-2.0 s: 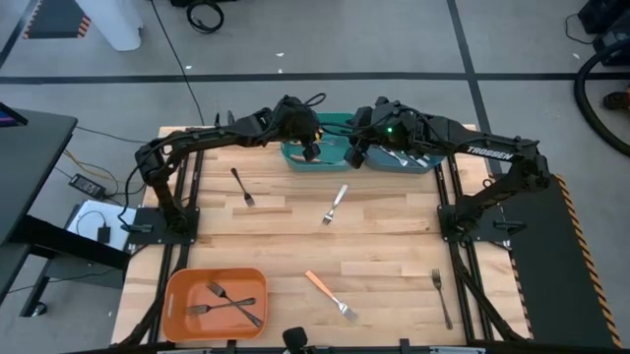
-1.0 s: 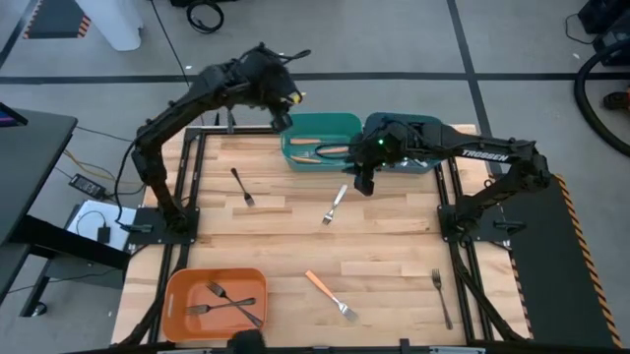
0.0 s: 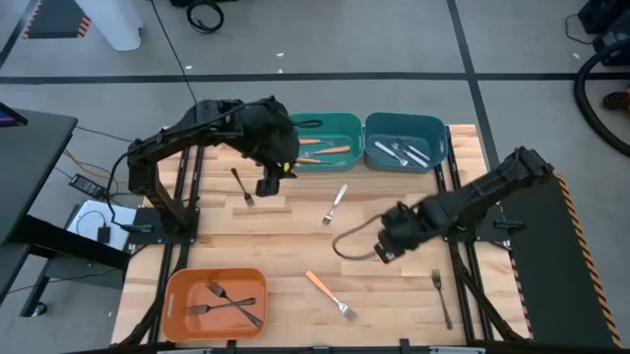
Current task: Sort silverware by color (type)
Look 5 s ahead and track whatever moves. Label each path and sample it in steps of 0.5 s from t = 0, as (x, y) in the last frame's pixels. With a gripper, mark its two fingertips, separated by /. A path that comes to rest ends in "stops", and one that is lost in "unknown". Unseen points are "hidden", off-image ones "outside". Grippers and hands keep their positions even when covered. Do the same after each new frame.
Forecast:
large dark metal fork: (441, 297) (441, 297) (441, 297) (441, 297) (442, 297) (442, 294) (440, 290) (436, 288) (433, 287) (433, 287) (421, 277)
robot's left gripper: (297, 167)/(295, 178) (304, 171)/(302, 182) (308, 169)/(307, 179) (314, 165)/(314, 176) (316, 164)/(315, 175) (318, 163)/(317, 173) (318, 162)/(318, 173) (318, 162)/(318, 173) (318, 162)/(318, 173) (319, 161)/(318, 172) (318, 147)/(319, 157)
robot's right gripper: (393, 251)/(401, 247) (420, 274)/(429, 271) (438, 292)/(447, 289) (439, 293)/(447, 289) (440, 290)/(447, 287) (434, 282)/(440, 280) (429, 277)/(436, 274) (426, 281)/(432, 278) (428, 289)/(434, 285) (430, 283)/(434, 281) (420, 274)/(421, 274)

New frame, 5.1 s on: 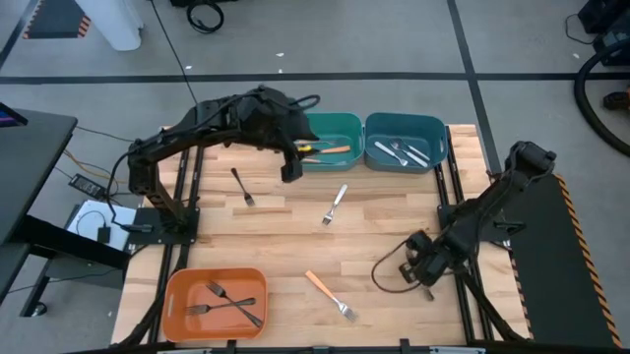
robot's left gripper: (318, 140)/(319, 151) (317, 120)/(322, 128) (356, 140)/(360, 148) (365, 159)/(369, 166) (357, 144)/(361, 151) (363, 152)/(367, 160) (365, 155)/(368, 161) (361, 161)/(361, 161) (298, 178)/(298, 178) (252, 239)/(252, 239) (214, 297)/(214, 297)
robot's right gripper: (416, 270)/(416, 270) (382, 196)/(382, 196) (375, 152)/(375, 152) (372, 150)/(372, 150) (372, 150)/(372, 150) (372, 149)/(372, 149) (372, 150)/(372, 150) (367, 156)/(368, 155) (361, 173)/(363, 168) (360, 167)/(363, 162) (360, 160)/(363, 155)

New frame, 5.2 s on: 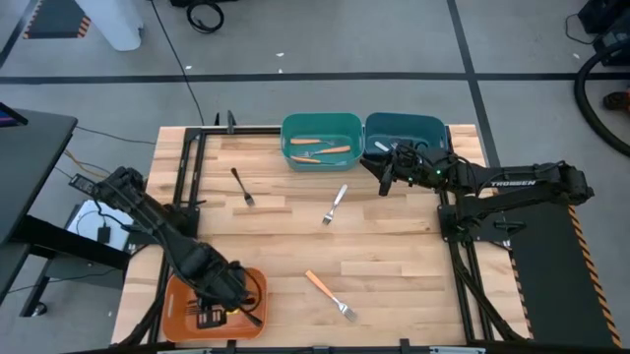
robot's left gripper: (213, 301)/(213, 302) (214, 295)/(216, 302) (260, 226)/(264, 231) (279, 173)/(283, 179) (277, 163)/(280, 169) stops
robot's right gripper: (360, 160)/(363, 155) (360, 165)/(363, 160) (355, 178)/(357, 172) (345, 198)/(345, 191) (337, 204)/(335, 198) (336, 203)/(333, 197) (338, 207)/(336, 202) (337, 205)/(337, 205) (331, 209)/(330, 204) stops

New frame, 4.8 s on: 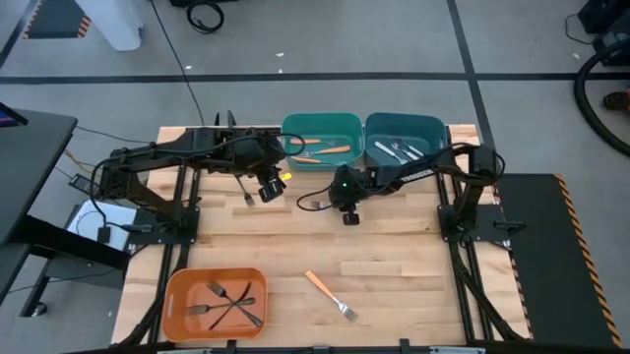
white-handled fork: (335, 204) (338, 203) (343, 201) (347, 201) (350, 202) (359, 205) (372, 208) (378, 209) hidden (394, 149) (393, 148)
robot's left gripper: (278, 162)/(280, 169) (278, 162)/(281, 169) (278, 162)/(281, 169) (278, 162)/(281, 169) (278, 162)/(281, 169) (278, 162)/(281, 169) (278, 162)/(281, 169) (278, 162)/(281, 169) (278, 161)/(281, 168) (280, 152)/(282, 159) (266, 148)/(269, 154)
robot's right gripper: (333, 208)/(333, 202) (338, 206)/(338, 204) (337, 197)/(337, 197) (330, 202)/(330, 201) (339, 202)/(339, 199) (368, 212)/(369, 209) (369, 209)/(370, 205) (370, 206)/(370, 206) (378, 183)/(378, 183) (392, 141)/(394, 140) (399, 144)/(403, 139)

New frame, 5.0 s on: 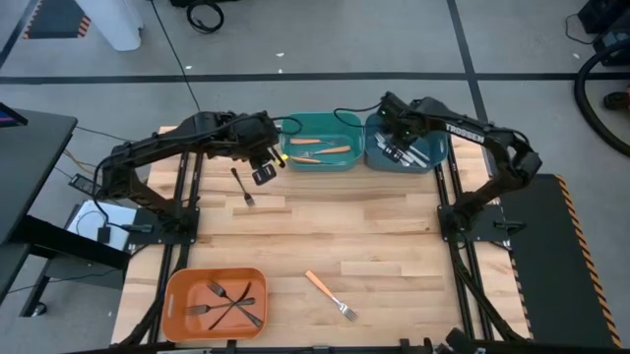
small dark metal fork: (243, 188) (243, 188) (243, 188) (242, 188) (241, 189) (245, 189) (248, 193) hidden (205, 283) (220, 294) (220, 294)
robot's left gripper: (266, 148)/(269, 154) (250, 166)/(255, 169) (241, 182)/(247, 182) (240, 183)/(245, 182) (238, 189)/(244, 188) (243, 190)/(243, 190) (250, 193)/(250, 193) (227, 233)/(227, 233) (211, 274)/(211, 277) (213, 276)/(214, 282) (234, 262)/(233, 269)
robot's right gripper: (399, 144)/(403, 139) (396, 143)/(400, 138) (393, 145)/(397, 140) (389, 150)/(393, 145) (388, 151)/(392, 146) (388, 151)/(392, 146) (386, 149)/(390, 145) (384, 153)/(387, 148) (379, 162)/(383, 157) (370, 192)/(374, 187) (332, 249)/(335, 244)

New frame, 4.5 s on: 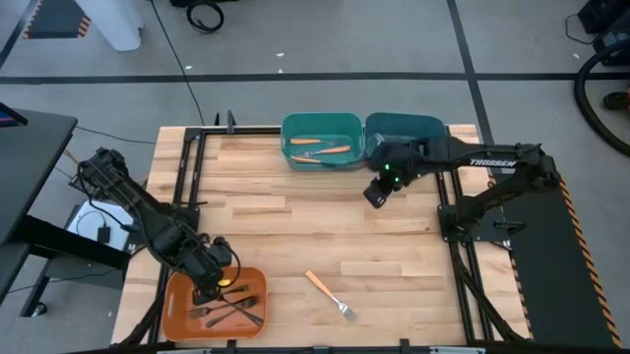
orange-handled fork: (331, 295) (331, 295) (331, 295) (331, 295) (330, 295) (330, 296) (330, 296) (348, 285) stops
robot's left gripper: (213, 276)/(214, 282) (234, 262)/(233, 269) (253, 220)/(255, 226) (245, 216)/(246, 222) (246, 216)/(247, 223) (248, 216)/(249, 223) stops
robot's right gripper: (370, 192)/(374, 187) (332, 249)/(335, 244) (339, 296)/(341, 290) (330, 289)/(334, 284) (328, 305)/(332, 300) (334, 300)/(338, 295) (332, 300)/(337, 295) (353, 287)/(358, 282) (350, 278)/(355, 275) (349, 283)/(355, 280) (349, 289)/(356, 286)

